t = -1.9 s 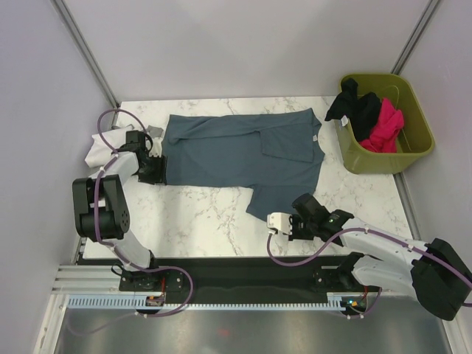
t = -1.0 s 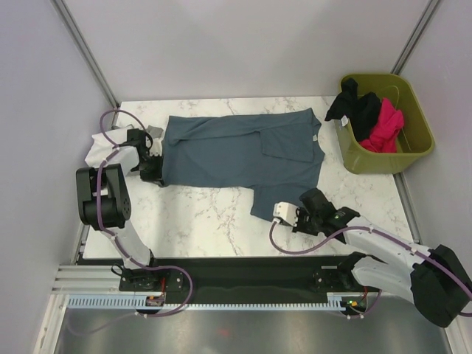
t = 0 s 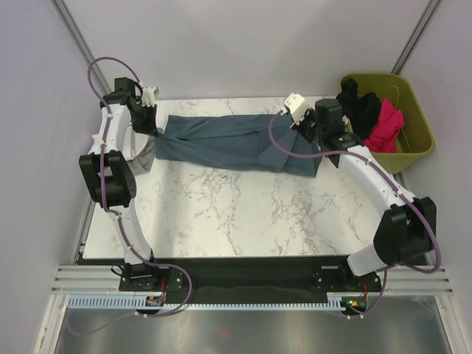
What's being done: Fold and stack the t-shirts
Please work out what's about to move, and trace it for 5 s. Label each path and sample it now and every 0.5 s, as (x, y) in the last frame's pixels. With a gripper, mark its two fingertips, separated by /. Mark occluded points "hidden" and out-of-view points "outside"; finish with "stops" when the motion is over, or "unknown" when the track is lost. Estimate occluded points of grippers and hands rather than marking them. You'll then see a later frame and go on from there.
blue-grey t-shirt: (240, 143) (241, 138) (241, 136) (241, 136) (244, 148) (248, 162) stops
robot's left gripper: (157, 135)/(157, 135) (160, 126)/(166, 126) (159, 120)/(166, 121) (175, 144)/(181, 144) (175, 155)/(181, 154) (172, 176)/(178, 176) (178, 173)/(183, 173) (179, 178)/(185, 178) (180, 179)/(185, 179) stops
robot's right gripper: (302, 125)/(302, 125) (290, 89)/(291, 88) (290, 102)/(302, 96) (280, 139)/(290, 138) (286, 151)/(296, 150) (290, 163)/(302, 162) (285, 154)/(295, 154) (283, 156)/(286, 156) (278, 152)/(282, 152) (280, 161)/(288, 160) (283, 154)/(283, 154)

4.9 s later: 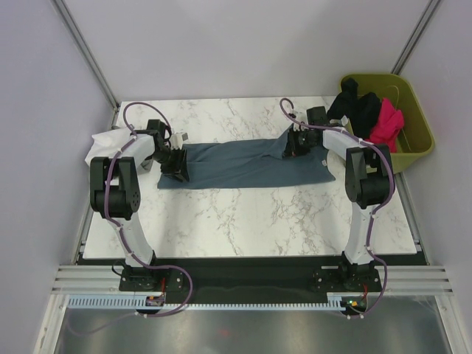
blue-grey t-shirt: (248, 163) (249, 162) (250, 161) (250, 159) (242, 158) (235, 162) (235, 166) (237, 165) (237, 168) (238, 170) (240, 173)
robot's left gripper: (183, 180)/(188, 180) (183, 180)/(188, 180) (184, 180)/(190, 180) (187, 178)/(192, 177) (191, 187)/(196, 187) (207, 205)/(212, 208) (222, 188)/(226, 192) (207, 200)/(211, 205) (210, 199)/(213, 205) (238, 211)/(239, 217) (258, 214)/(259, 221)
robot's right gripper: (283, 157)/(284, 157) (270, 138)/(270, 138) (263, 137)/(271, 135) (277, 153)/(286, 152) (268, 133)/(278, 132) (252, 118)/(263, 117) (256, 106)/(268, 105) (272, 131)/(284, 132) (268, 135)/(280, 136) (255, 130)/(266, 130) (251, 127)/(263, 127)

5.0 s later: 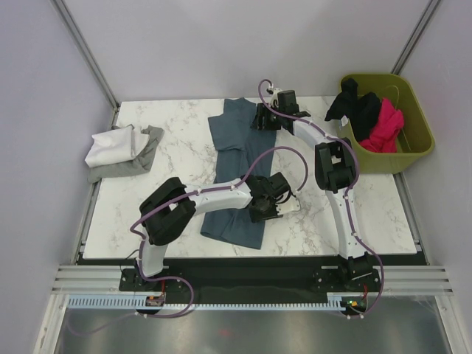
blue-grey t-shirt: (240, 173) (240, 173) (240, 173) (240, 173) (240, 173) (240, 173) (240, 173) (240, 173) (242, 170) (245, 165) (245, 151)
robot's left gripper: (258, 214)/(259, 221) (261, 194)/(263, 200) (204, 176)/(210, 178) (210, 221)/(216, 219) (204, 218)/(210, 215) (201, 222)/(208, 220) (202, 228)/(206, 226) (204, 230)/(205, 229) (211, 232)/(211, 232) (220, 228)/(220, 228) (226, 193)/(226, 193)
robot's right gripper: (251, 127)/(263, 127) (259, 112)/(272, 111) (271, 170)/(283, 177) (264, 227)/(276, 235) (256, 232)/(268, 239) (250, 237)/(261, 243) (246, 240)/(256, 244) (248, 242)/(255, 245) (256, 242)/(256, 242) (272, 232)/(272, 232) (260, 188)/(260, 188)

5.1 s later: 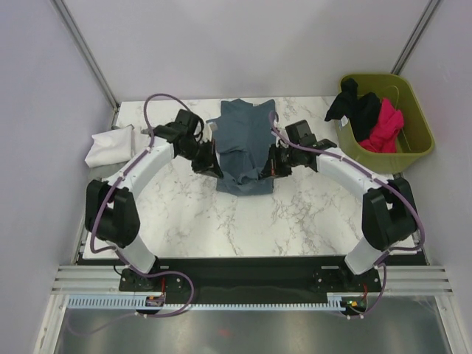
blue-grey t-shirt: (245, 147) (246, 144) (245, 140) (245, 138) (245, 138) (245, 138) (245, 138) (245, 138) (245, 138) (244, 146) (243, 156)
robot's left gripper: (222, 176)/(222, 176) (226, 149)/(226, 149) (223, 129)/(223, 129) (210, 132)/(220, 131) (218, 170)/(225, 166) (220, 174)/(227, 169) (213, 169)/(220, 164) (216, 179)/(223, 173) (222, 175)/(223, 174) (222, 179)/(222, 179) (223, 185)/(223, 185)
robot's right gripper: (260, 178)/(260, 178) (263, 155)/(263, 155) (261, 137)/(261, 137) (268, 135)/(278, 137) (268, 175)/(277, 182) (265, 172)/(273, 180) (265, 172)/(273, 179) (262, 172)/(270, 179) (263, 173)/(267, 177) (268, 180)/(268, 180) (274, 180)/(274, 180)

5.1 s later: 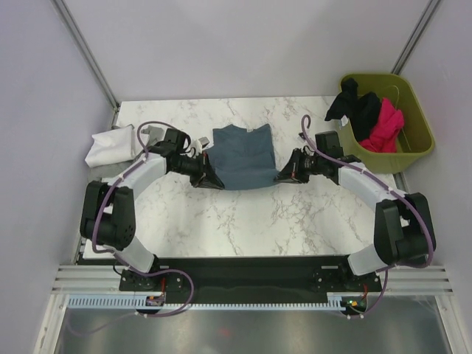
robot's left gripper: (223, 187)/(223, 187) (219, 187)/(219, 187) (219, 141)/(219, 141) (212, 120)/(220, 118) (210, 147)/(219, 145) (194, 153)/(206, 151) (193, 155)/(205, 152) (197, 164)/(207, 157) (205, 163)/(214, 155) (219, 160)/(226, 152) (228, 158)/(228, 158)
robot's right gripper: (275, 180)/(275, 180) (273, 175)/(273, 175) (260, 136)/(260, 136) (265, 119)/(275, 124) (272, 137)/(282, 144) (269, 125)/(277, 133) (241, 132)/(248, 139) (242, 136)/(249, 143) (243, 141)/(250, 147) stops

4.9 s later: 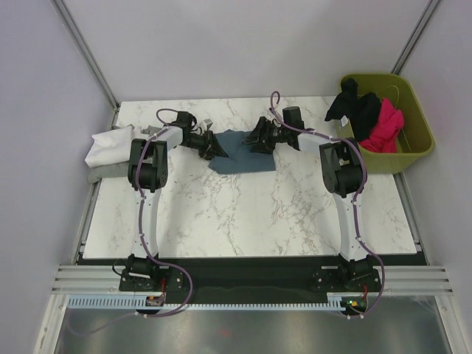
blue-grey t-shirt: (242, 152) (234, 152) (188, 150) (161, 143) (140, 140) (131, 132) (124, 135) (116, 136) (111, 136) stops
robot's left gripper: (227, 159)/(228, 158) (217, 152)/(217, 152) (174, 147)/(174, 147) (152, 139)/(152, 139) (129, 135)/(129, 135) (114, 125)/(114, 125) (108, 128)/(108, 128) (99, 129)/(99, 129) (86, 133)/(98, 138) (113, 106)/(133, 114) (175, 94)/(198, 98)
robot's right gripper: (243, 144)/(251, 151) (253, 130)/(264, 132) (264, 127)/(277, 126) (264, 130)/(277, 130) (265, 133)/(278, 134) (265, 133)/(277, 134) (265, 135)/(277, 136) (265, 136)/(277, 137) (265, 137)/(277, 138) (266, 139)/(278, 140) (299, 99)/(324, 99)

